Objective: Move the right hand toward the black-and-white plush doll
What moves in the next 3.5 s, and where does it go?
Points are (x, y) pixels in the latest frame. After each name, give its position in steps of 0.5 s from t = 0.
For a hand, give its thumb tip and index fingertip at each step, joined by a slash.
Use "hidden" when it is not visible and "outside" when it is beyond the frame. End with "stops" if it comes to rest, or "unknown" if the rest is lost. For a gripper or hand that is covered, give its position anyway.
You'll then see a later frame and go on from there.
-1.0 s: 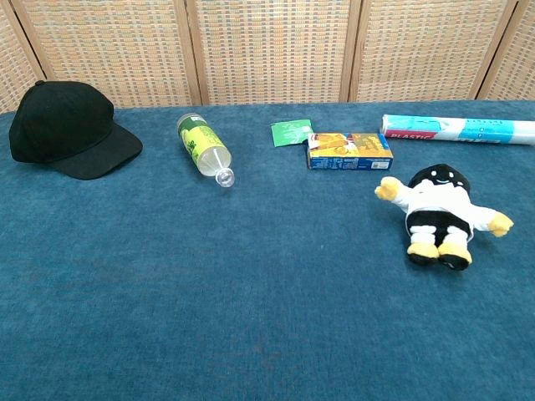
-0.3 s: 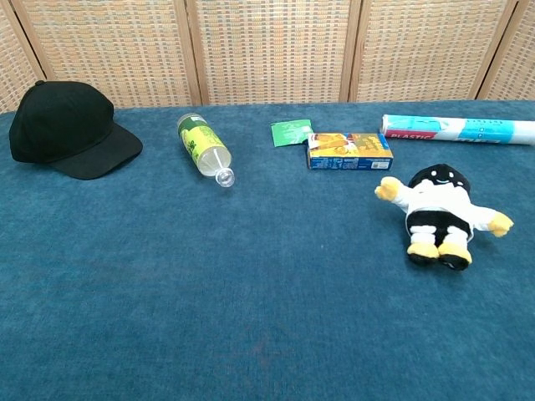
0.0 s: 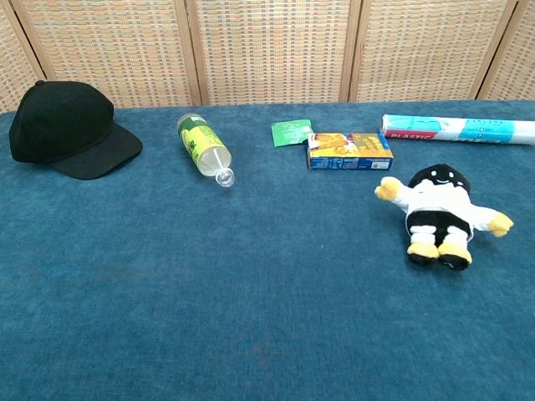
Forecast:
right robot hand: outside outside outside (533, 219)/(523, 161) (525, 231)/(505, 175) (503, 236)/(490, 186) (503, 234)/(491, 188) (495, 237)/(485, 194)

